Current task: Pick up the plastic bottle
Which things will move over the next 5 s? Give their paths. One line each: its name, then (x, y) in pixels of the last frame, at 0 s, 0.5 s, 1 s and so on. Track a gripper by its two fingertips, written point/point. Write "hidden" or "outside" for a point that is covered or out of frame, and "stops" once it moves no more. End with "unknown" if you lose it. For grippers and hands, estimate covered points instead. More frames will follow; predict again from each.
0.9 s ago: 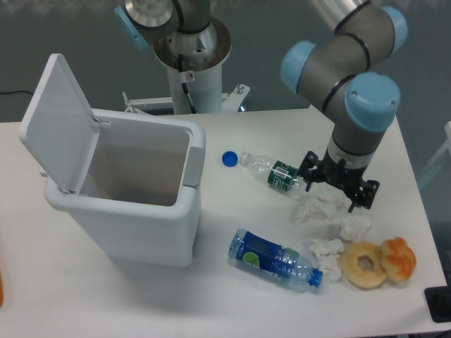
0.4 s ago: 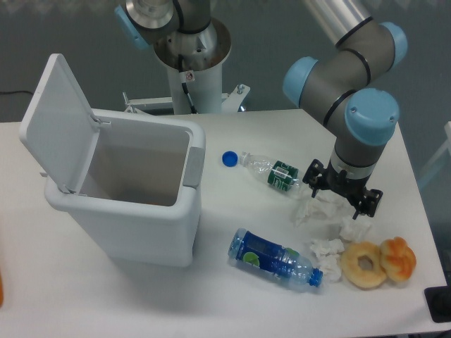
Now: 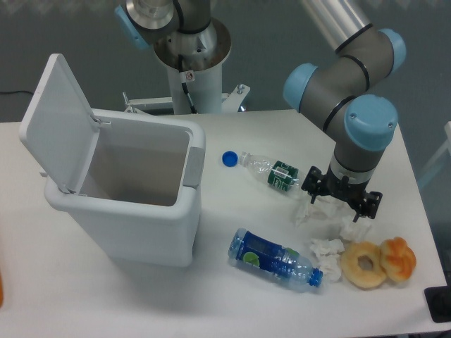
blue plastic bottle with blue cap: (274, 258) (274, 258) (274, 258) (274, 258) (274, 258) (274, 258) (274, 258) (274, 257) (274, 256) (274, 254) (273, 243)
gripper: (354, 219)/(315, 201) (359, 228)/(315, 223) (368, 237)/(331, 252) (351, 238)/(323, 265) (335, 226)/(320, 260) (324, 233)/(315, 268) (323, 248)/(317, 284) (316, 253)/(308, 289) (309, 261)/(303, 288) (307, 269)/(304, 281) (310, 267)/(308, 272)

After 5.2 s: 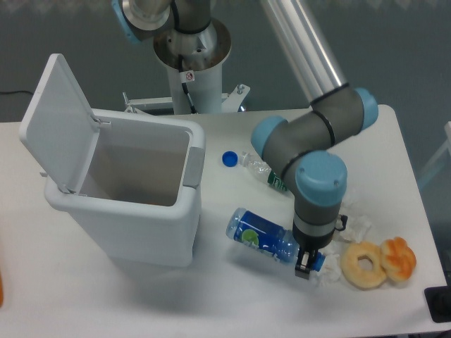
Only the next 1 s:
blue plastic bottle with blue cap: (273, 239) (280, 223) (320, 209)
gripper: (310, 260)/(309, 265) (316, 252)/(313, 257) (335, 251)/(330, 253)

